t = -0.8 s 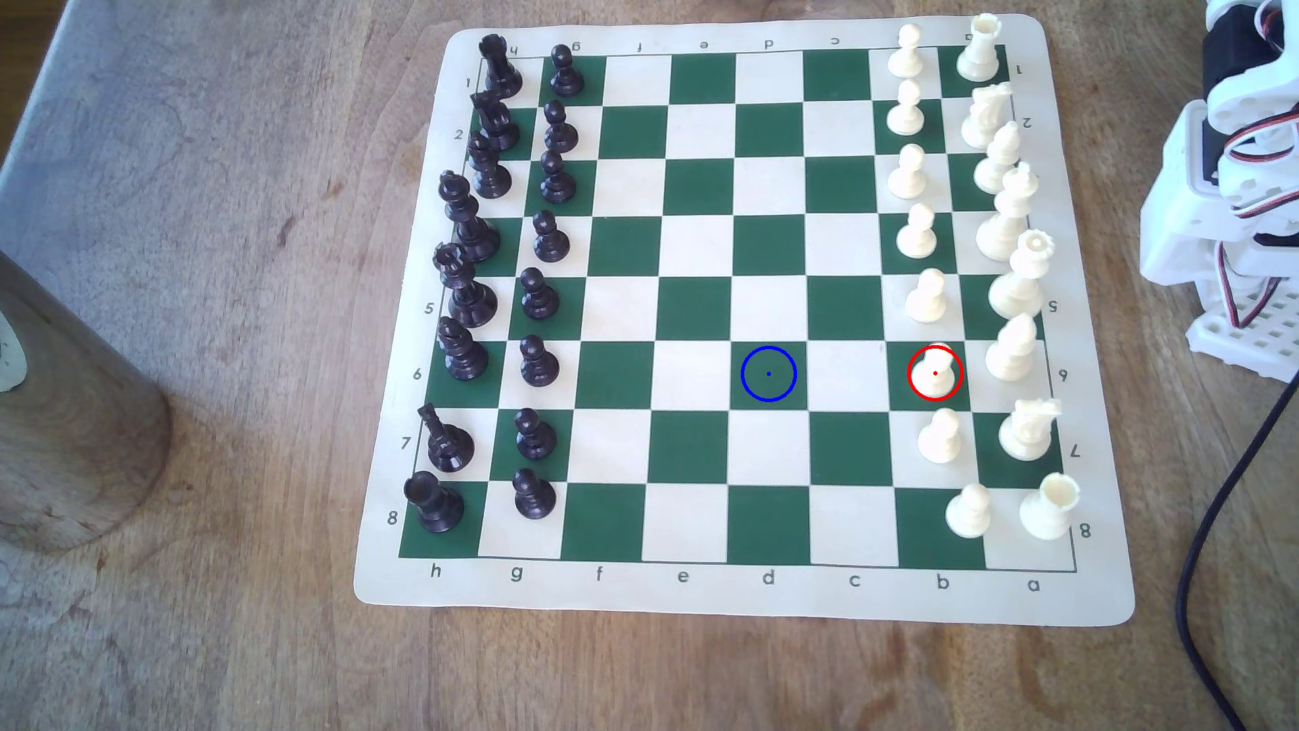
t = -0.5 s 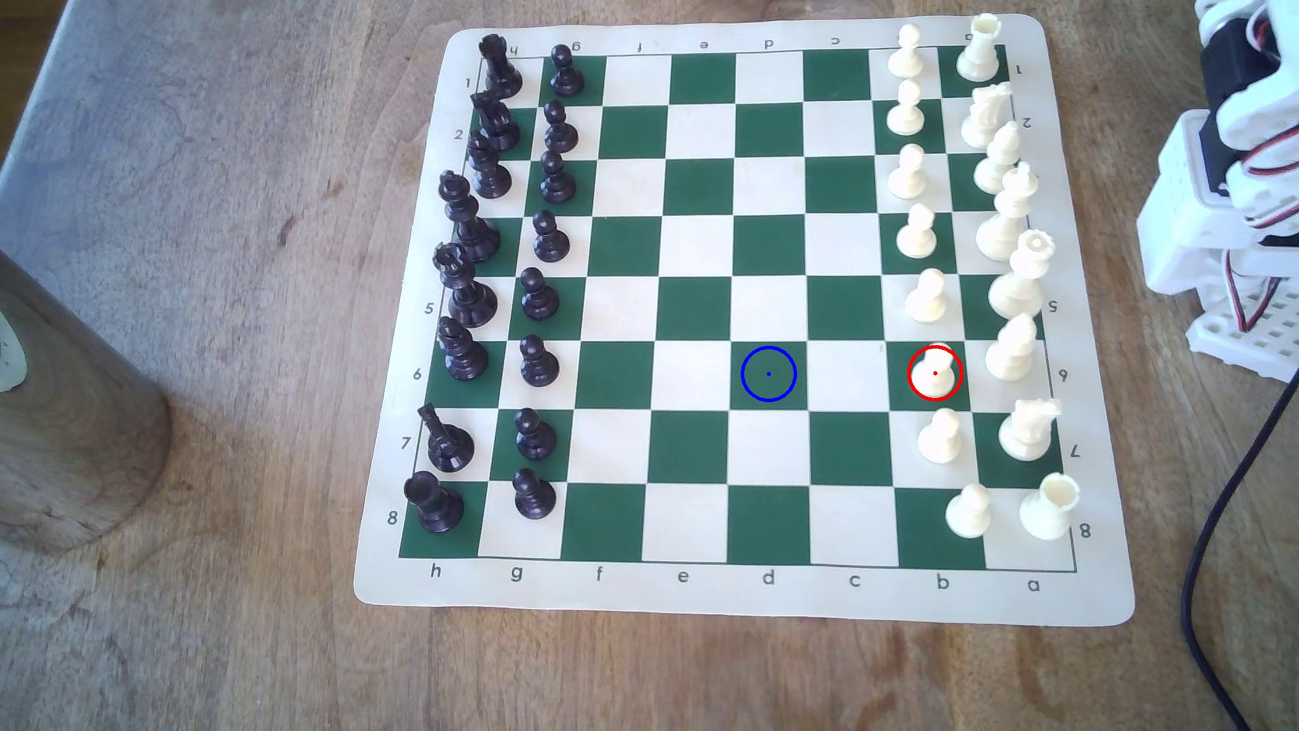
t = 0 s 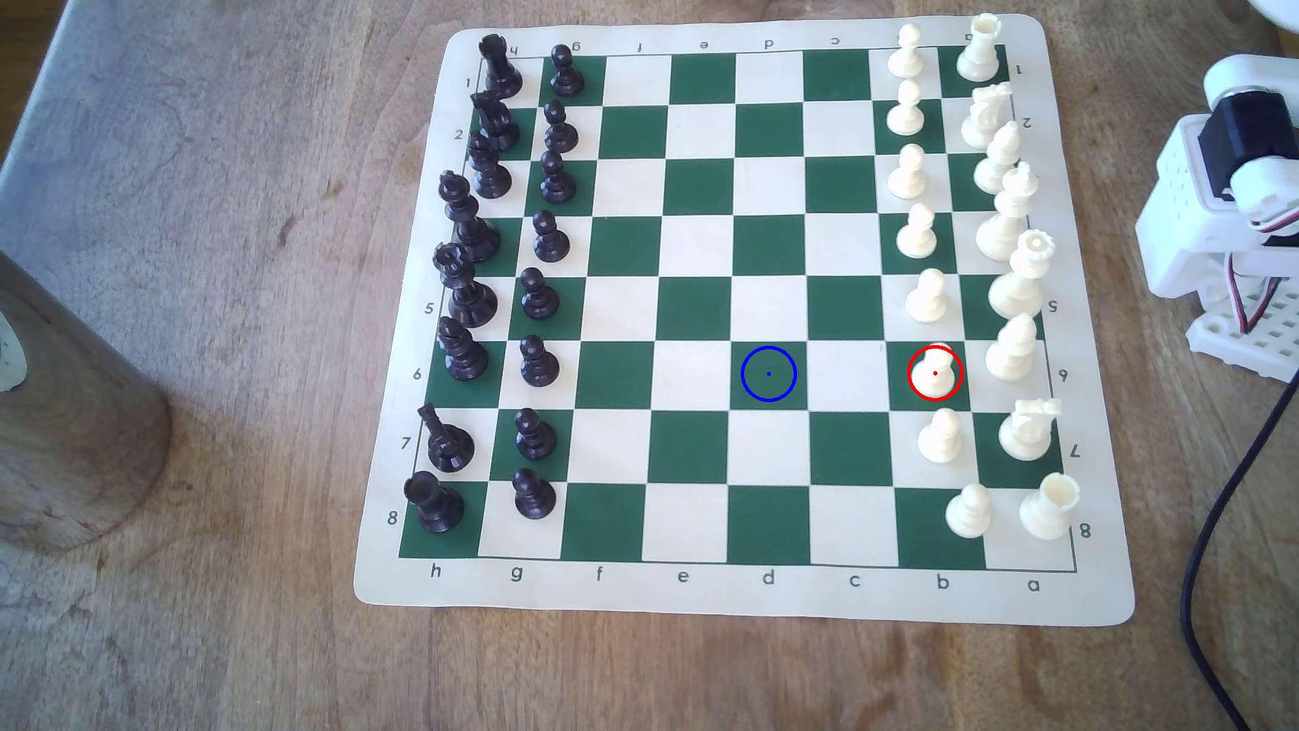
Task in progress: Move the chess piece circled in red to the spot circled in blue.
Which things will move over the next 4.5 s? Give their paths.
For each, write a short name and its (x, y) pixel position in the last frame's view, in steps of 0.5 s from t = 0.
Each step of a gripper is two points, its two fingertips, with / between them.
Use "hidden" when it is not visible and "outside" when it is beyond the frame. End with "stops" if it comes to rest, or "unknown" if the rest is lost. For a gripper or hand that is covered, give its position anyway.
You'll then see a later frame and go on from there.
white pawn: (934, 372) (934, 372) (934, 372) (934, 372) (934, 372) (934, 372) (934, 372) (878, 371) (821, 370) (765, 370)
gripper: outside (939, 83)/(937, 72) (1007, 256)/(1005, 244) (976, 315)/(980, 283) (938, 347)/(944, 324) (947, 374)/(954, 344) (925, 390)/(931, 369) (941, 388)/(944, 377) (882, 336)/(885, 325) (755, 379)/(759, 368)

